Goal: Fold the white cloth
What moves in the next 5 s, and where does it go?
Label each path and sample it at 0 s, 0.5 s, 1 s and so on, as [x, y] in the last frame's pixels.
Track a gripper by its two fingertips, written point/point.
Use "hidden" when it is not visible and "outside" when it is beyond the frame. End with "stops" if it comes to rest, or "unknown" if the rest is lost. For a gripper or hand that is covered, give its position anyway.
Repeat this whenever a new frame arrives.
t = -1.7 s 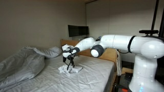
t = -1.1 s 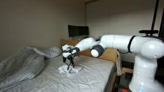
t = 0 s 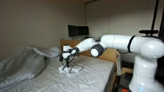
gripper: [68, 67]/[68, 63] [65, 66]/[65, 62] [66, 66]/[67, 64] [69, 65]/[70, 63] [71, 66]/[71, 64] [74, 67]/[73, 65] [75, 66]/[73, 63] [71, 65]/[69, 62] [70, 66]/[67, 63] [70, 64]/[67, 62] [71, 67]/[67, 64]

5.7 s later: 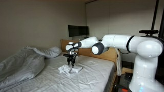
gripper: [73, 66]/[69, 65] [73, 69]/[70, 67] [73, 70]/[69, 68] [71, 68]/[67, 66] [70, 66]/[66, 63] [69, 65]/[66, 62] [69, 63]/[65, 61] [69, 60]/[65, 57] [71, 63]/[68, 61] [71, 65]/[67, 63] [72, 66]/[68, 64]

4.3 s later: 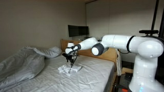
gripper: [71, 65]/[68, 62] [71, 66]/[68, 64] [72, 67]/[68, 65] [72, 67]/[69, 66] [71, 67]/[69, 66] [70, 66]/[69, 66] [70, 63]/[70, 63] [72, 62]/[71, 61] [72, 62]/[72, 61] [72, 60]/[71, 59] [71, 60]/[69, 57]

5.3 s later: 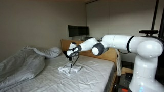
gripper: [69, 61]/[66, 57] [65, 63]/[62, 60] [61, 66]/[59, 63] [63, 70]/[60, 67] [64, 72]/[60, 69] [64, 71]/[62, 69] [63, 70]/[63, 69] [61, 66]/[60, 66] [60, 61]/[60, 60] [60, 62]/[59, 62] [61, 66]/[60, 64]

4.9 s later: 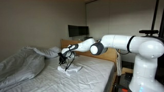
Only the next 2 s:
gripper: [60, 65]/[59, 64] [65, 63]/[62, 61] [69, 60]/[65, 58] [70, 56]/[65, 55] [69, 55]/[65, 54]

